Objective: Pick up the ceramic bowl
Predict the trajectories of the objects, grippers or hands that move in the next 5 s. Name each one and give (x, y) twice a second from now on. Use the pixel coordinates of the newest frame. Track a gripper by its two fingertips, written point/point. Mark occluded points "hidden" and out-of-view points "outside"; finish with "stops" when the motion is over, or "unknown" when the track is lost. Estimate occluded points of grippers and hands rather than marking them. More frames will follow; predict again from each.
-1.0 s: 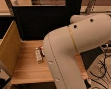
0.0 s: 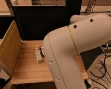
robot gripper: (71, 43)/(81, 43) (70, 43)/(80, 43) (68, 43)/(78, 43) (67, 42)/(77, 42) (63, 43)/(72, 42) (60, 43)/(69, 43) (60, 44)/(69, 43) (59, 45)/(68, 44) (59, 46)/(67, 46) (60, 47)/(66, 47) (62, 47)/(63, 47)

